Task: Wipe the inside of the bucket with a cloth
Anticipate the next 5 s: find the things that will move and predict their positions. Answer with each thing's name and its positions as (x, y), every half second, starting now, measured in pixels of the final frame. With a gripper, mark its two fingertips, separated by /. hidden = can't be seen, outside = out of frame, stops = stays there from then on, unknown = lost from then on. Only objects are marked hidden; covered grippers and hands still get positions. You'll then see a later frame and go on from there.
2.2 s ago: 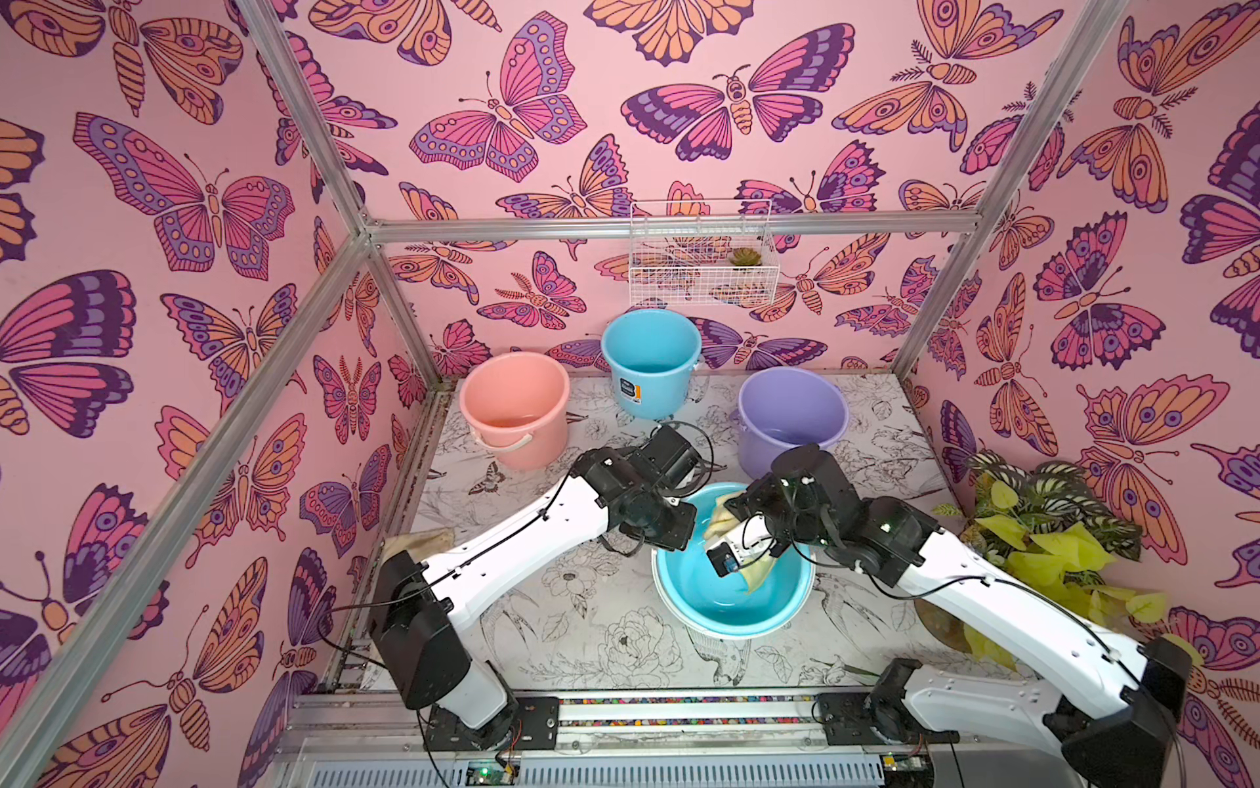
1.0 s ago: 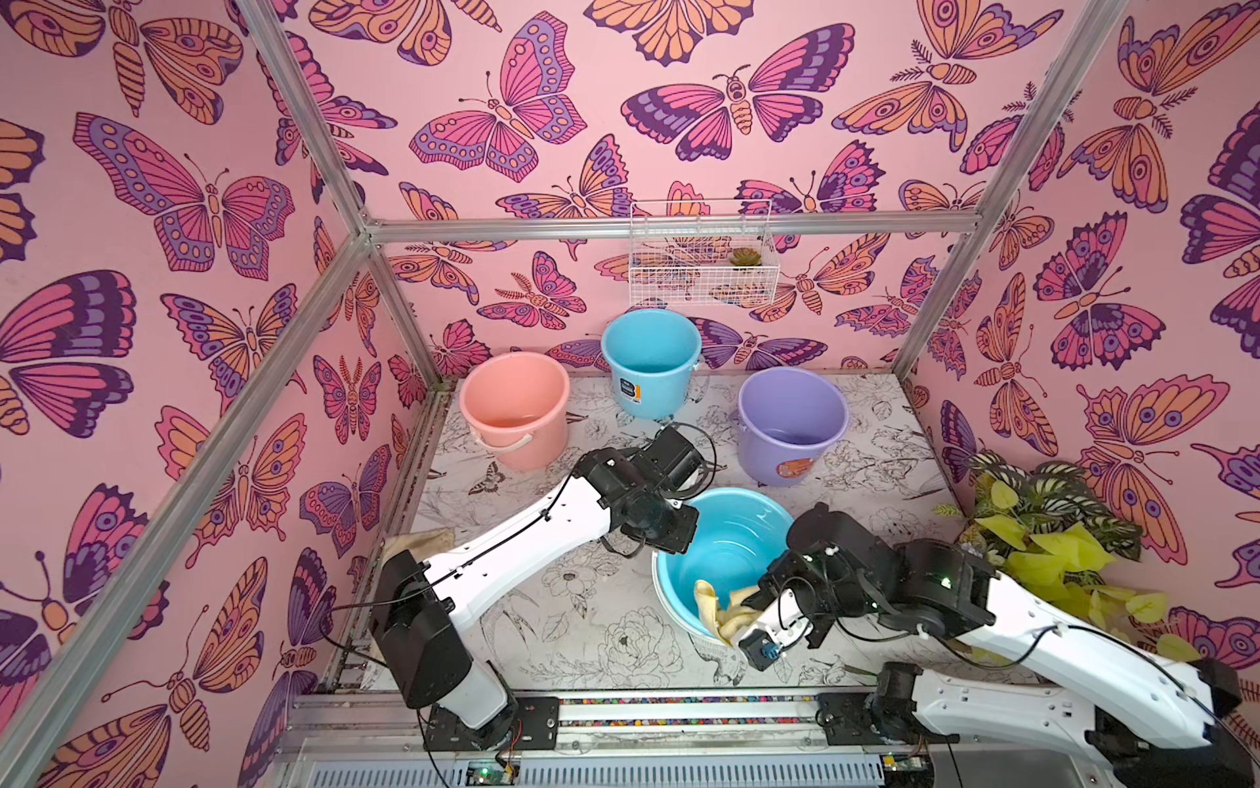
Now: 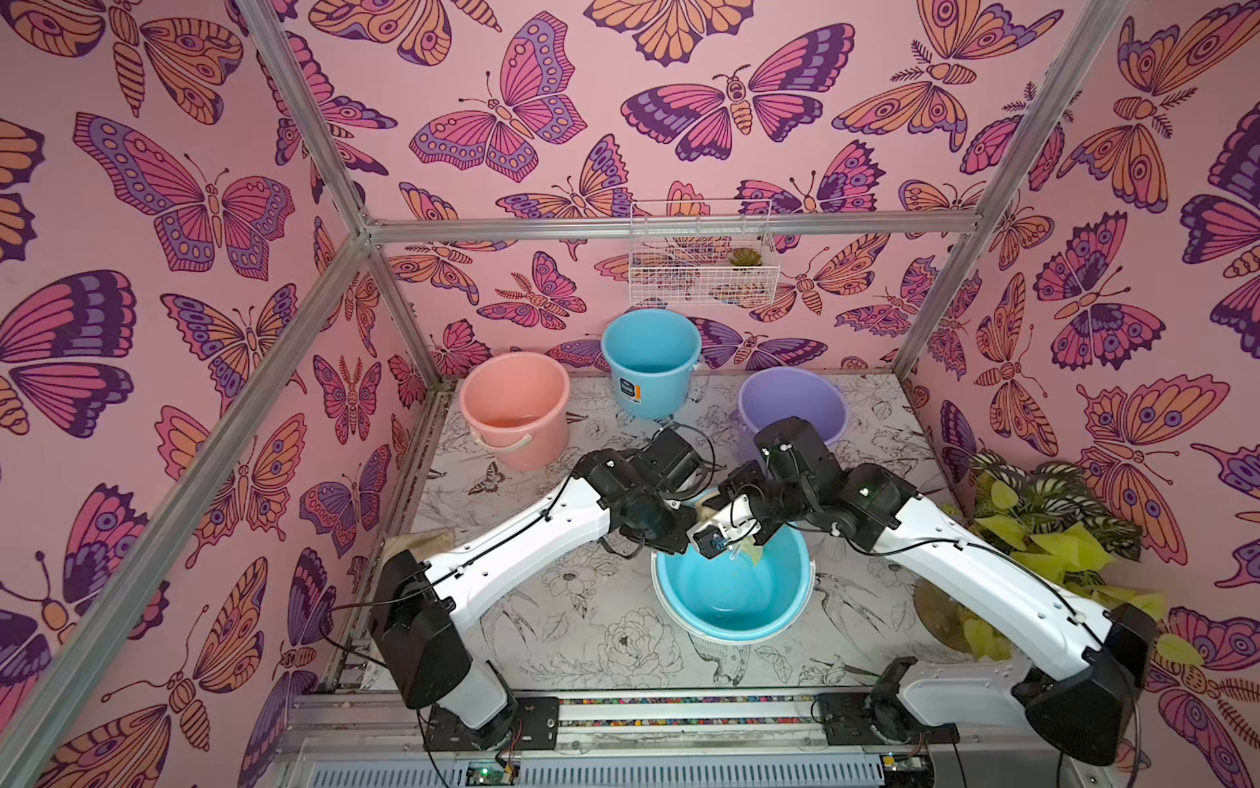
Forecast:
blue bucket: (732, 565) (732, 565) (732, 564) (732, 559) (698, 531) (639, 488) (612, 446) (596, 431) stops
yellow cloth: (727, 532) (755, 549) (762, 582) (726, 591) (705, 492) (772, 426) (796, 419) (797, 420) (799, 420) (803, 419) (814, 418)
robot's left gripper: (675, 540)/(681, 542) (676, 540)/(682, 542) (676, 540)/(682, 542) (680, 534)/(686, 536) (650, 514)/(656, 515) (575, 492)/(581, 490) (568, 450)/(573, 448) (545, 438)/(550, 435) (536, 440)/(555, 430) (549, 424)/(566, 414) (577, 405)/(594, 396)
robot's right gripper: (707, 508)/(705, 504) (752, 509)/(750, 506) (788, 567)/(786, 563) (730, 596)/(729, 591) (695, 463)/(698, 460) (785, 386)/(789, 385) (808, 391)/(812, 390) (810, 393)/(814, 392) (810, 392)/(815, 392) (815, 392)/(820, 391) (826, 392)/(831, 392)

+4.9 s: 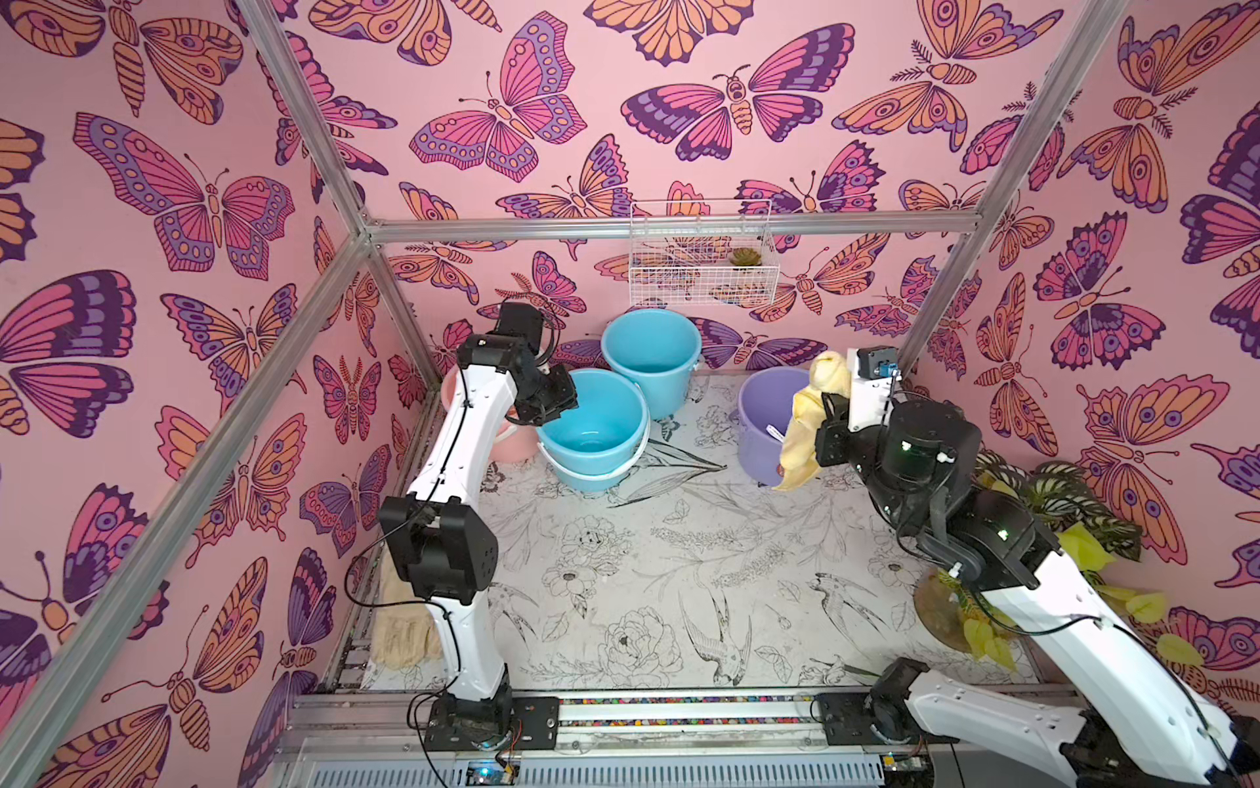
blue bucket: (650, 364) (650, 364) (650, 364) (650, 364) (650, 364) (650, 361) (650, 361) (680, 375) (693, 392) (712, 410) (712, 440)
purple bucket: (791, 426) (791, 426) (791, 426) (791, 426) (791, 426) (791, 426) (791, 426) (791, 426) (795, 429) (816, 439) (829, 445)
yellow cloth: (811, 418) (823, 420) (833, 421) (836, 426) (837, 429) (835, 429) stops
robot's left gripper: (562, 415)/(579, 406) (635, 398)/(649, 383) (681, 397)/(686, 374) (688, 377)/(688, 351) (684, 378)/(682, 354) (677, 367)/(675, 357) (680, 366)/(679, 360) (705, 385)/(704, 379) (711, 405)/(711, 399) (724, 427)/(724, 420) (742, 452)/(744, 445)
robot's right gripper: (825, 391)/(829, 390) (838, 393)/(843, 392) (851, 392)/(856, 391) (855, 401)/(860, 401) (851, 404)/(856, 403) stops

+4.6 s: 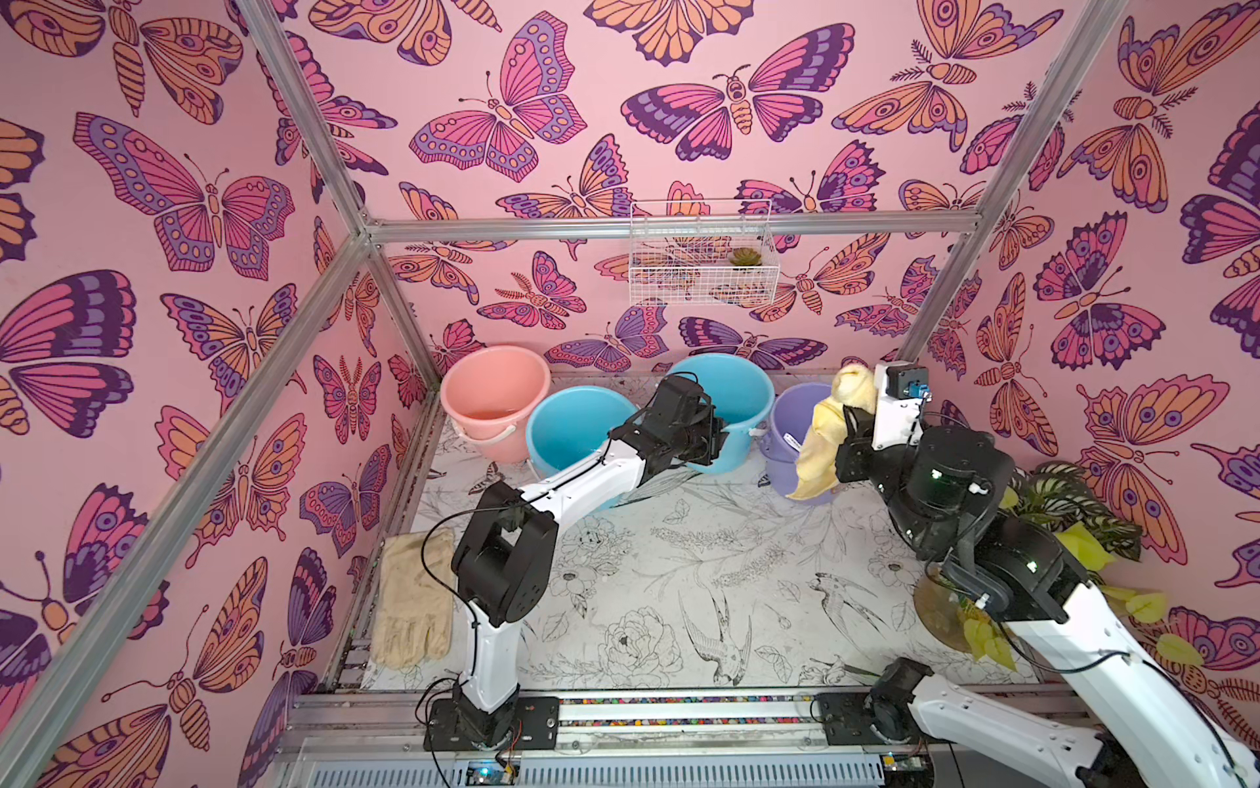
blue bucket: (585, 447) (585, 446) (586, 444) (587, 443) (587, 443) (587, 443) (587, 441) (587, 439) (597, 414) (604, 394) (604, 393)
blue bucket: (717, 414) (710, 446) (704, 478) (697, 508) (695, 538) (693, 532) (642, 531) (591, 530) (600, 496) (610, 468) (624, 468)
purple bucket: (821, 441) (831, 446) (841, 451) stops
yellow cloth: (829, 429) (825, 428) (822, 427) (819, 426) (819, 426) (819, 426) (813, 424) (807, 422) stops
robot's left gripper: (729, 432)/(729, 426) (738, 454)/(740, 448) (708, 502)/(711, 495) (653, 560)/(667, 546) (625, 540)/(639, 533) (630, 529)/(635, 528) (602, 536)/(607, 535) (528, 546)/(533, 543) (536, 506)/(541, 503) (554, 478)/(564, 474) (568, 478)/(572, 477)
robot's right gripper: (846, 403)/(851, 403) (845, 401)/(850, 400) (838, 398)/(842, 397) (833, 397)/(838, 397) (833, 396)/(838, 395) (832, 397)/(837, 396) (825, 397)/(830, 396) stops

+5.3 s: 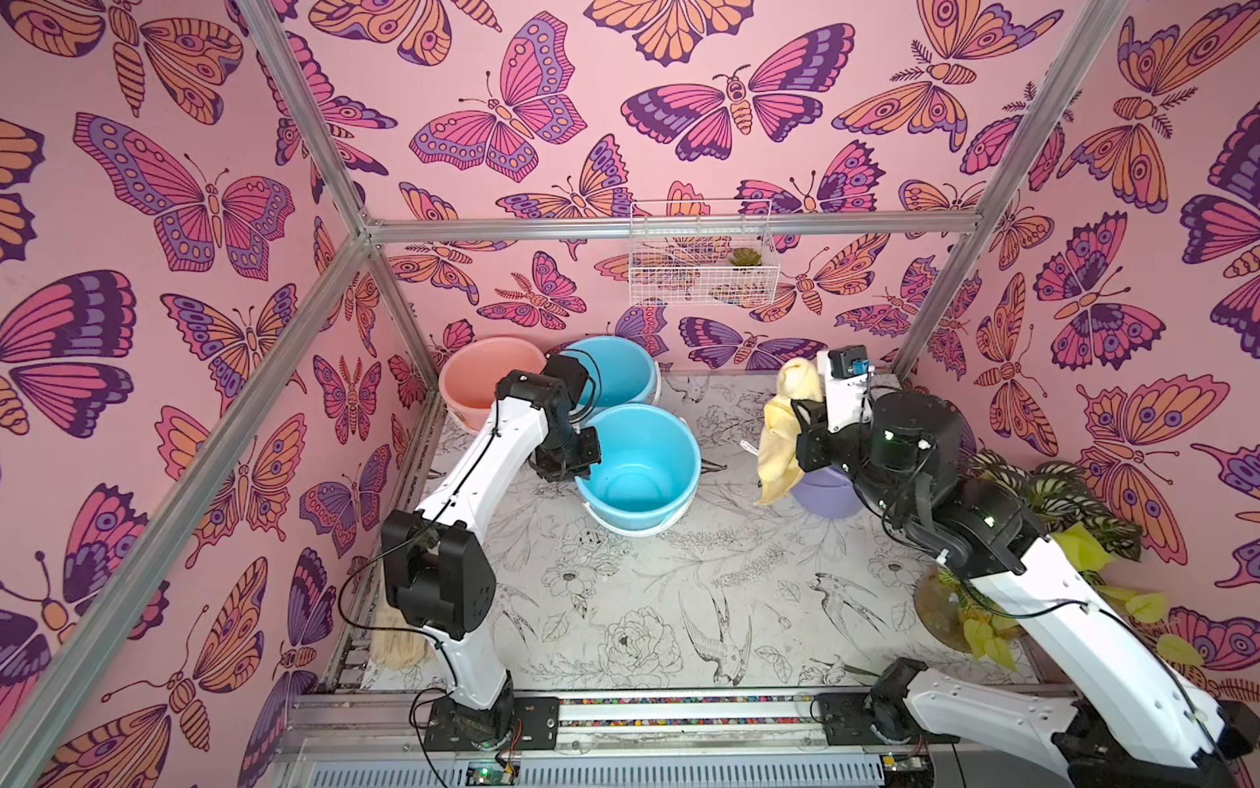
blue bucket: (638, 469) (692, 504) (711, 522) (706, 522) (709, 524) (711, 531) stops
yellow cloth: (790, 427) (751, 440) (718, 468) (704, 501) (713, 523) (720, 550) (722, 561) (720, 568) (712, 569) (711, 564) (722, 574)
robot's left gripper: (584, 479)/(589, 478) (652, 503)/(657, 503) (652, 510)/(657, 510) (648, 512)/(653, 512) (650, 510)/(655, 510) (648, 519)/(653, 519) (649, 523)/(654, 524) stops
robot's right gripper: (793, 399)/(797, 398) (737, 399)/(741, 397) (706, 459)/(708, 456) (702, 454)/(704, 451) (699, 512)/(701, 508) (698, 525)/(697, 521) (694, 508)/(693, 505) (718, 539)/(716, 536) (679, 547)/(678, 543) (707, 521)/(706, 518) (695, 562)/(694, 558)

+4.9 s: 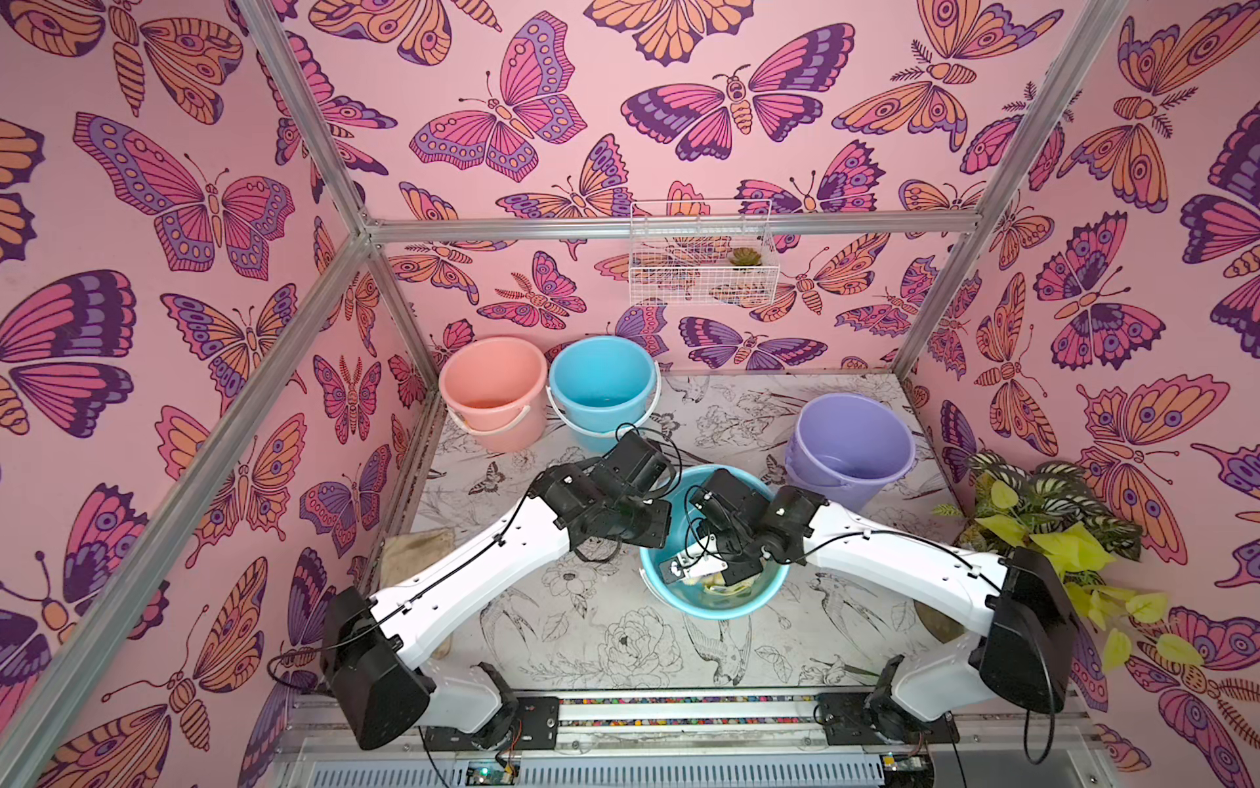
yellow cloth: (728, 577) (697, 563) (722, 566) (735, 572) (700, 576) (687, 551) (698, 535) (715, 556) (730, 589) (688, 561) (698, 545)
robot's right gripper: (708, 559)/(706, 555) (674, 535)/(673, 531) (707, 510)/(705, 506) (730, 552)/(728, 549) (684, 586)/(683, 582) (655, 540)/(654, 537) (683, 504)/(682, 501) (724, 537)/(722, 534) (700, 584)/(698, 581) (656, 539)/(655, 536) (677, 511)/(676, 508)

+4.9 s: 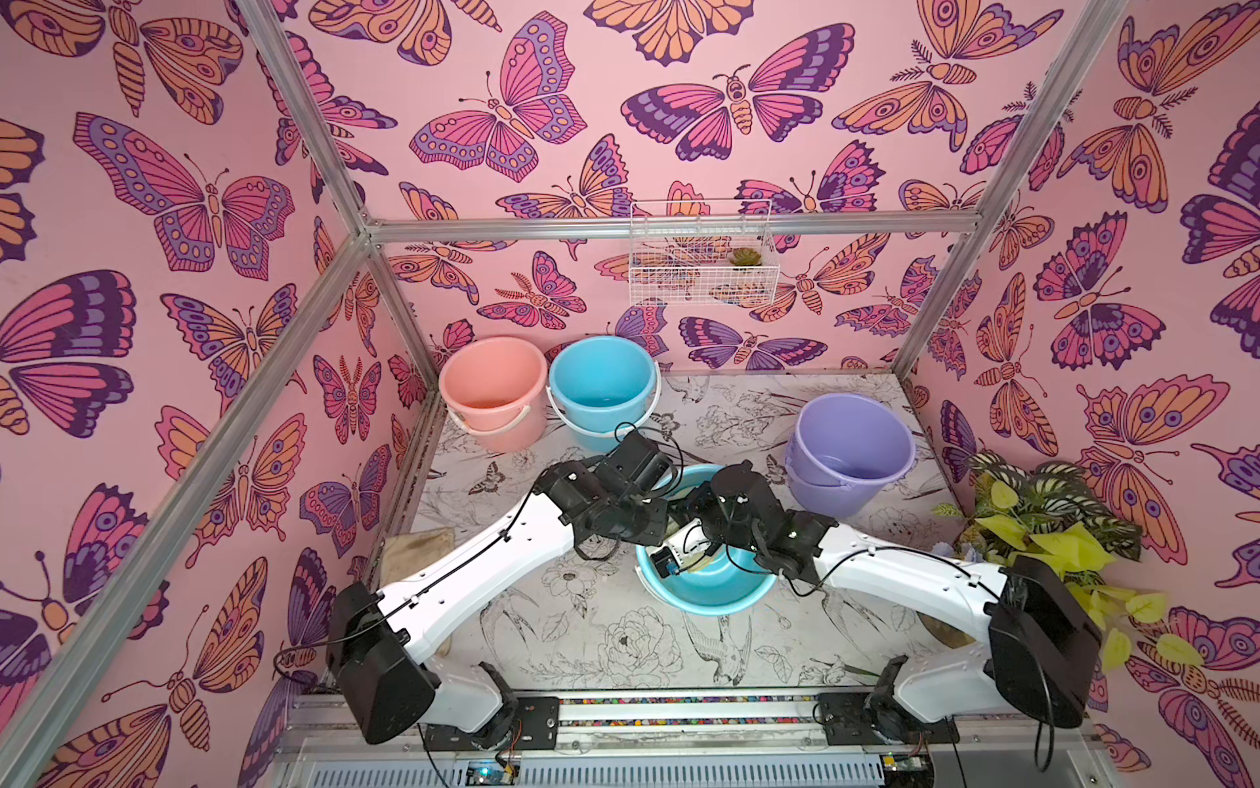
yellow cloth: (691, 544) (727, 552) (740, 593) (687, 569) (687, 542) (709, 532) (721, 515) (716, 517) (708, 538) (708, 546) (718, 519)
robot's left gripper: (651, 526)/(656, 527) (662, 521)/(668, 522) (667, 529)/(672, 530) (657, 527)/(662, 528) (650, 516)/(655, 517) (667, 520)/(672, 521) (676, 517)/(681, 518) (676, 519)/(681, 520) (668, 523)/(673, 524) (663, 526)/(668, 527) (674, 523)/(679, 524)
robot's right gripper: (667, 509)/(665, 506) (719, 528)/(716, 525) (717, 573)/(715, 569) (664, 566)/(663, 563) (657, 509)/(656, 506) (706, 519)/(704, 516) (712, 514)/(711, 512) (694, 490)/(693, 488) (686, 504)/(684, 502) (686, 514)/(685, 512) (705, 505)/(704, 502)

